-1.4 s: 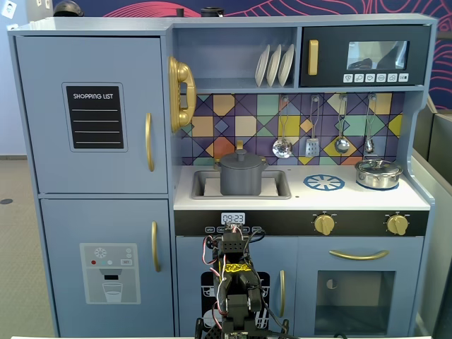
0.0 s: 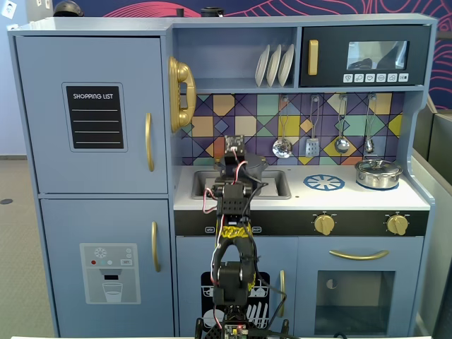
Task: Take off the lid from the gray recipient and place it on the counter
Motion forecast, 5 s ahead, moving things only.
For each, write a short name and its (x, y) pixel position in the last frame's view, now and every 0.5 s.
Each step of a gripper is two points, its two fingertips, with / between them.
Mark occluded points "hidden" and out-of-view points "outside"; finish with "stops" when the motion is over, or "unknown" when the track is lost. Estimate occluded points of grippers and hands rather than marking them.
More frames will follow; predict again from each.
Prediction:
gray pot lid: (241, 160) (241, 160) (241, 160) (241, 159) (246, 159) (275, 162) (303, 164) (316, 183) (319, 193) stops
black robot gripper: (232, 158)/(239, 158) (234, 156)/(248, 156) (235, 154)/(254, 154) (235, 153)/(248, 153) (241, 153)/(250, 153) (269, 154)/(278, 156) (297, 156)/(306, 158) (311, 176)/(319, 178) (315, 185)/(323, 187) (314, 186)/(328, 189) (312, 184)/(329, 186)

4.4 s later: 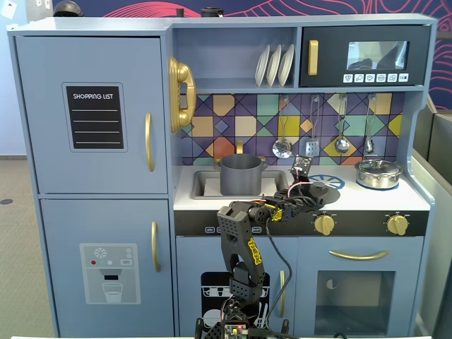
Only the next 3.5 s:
black robot gripper: (314, 186)/(328, 189) (314, 186)/(331, 189) (302, 175)/(318, 176) (252, 191)/(262, 192) (236, 230)/(241, 230) (237, 243)/(242, 243) (239, 247)/(244, 247) (239, 247)/(244, 247)

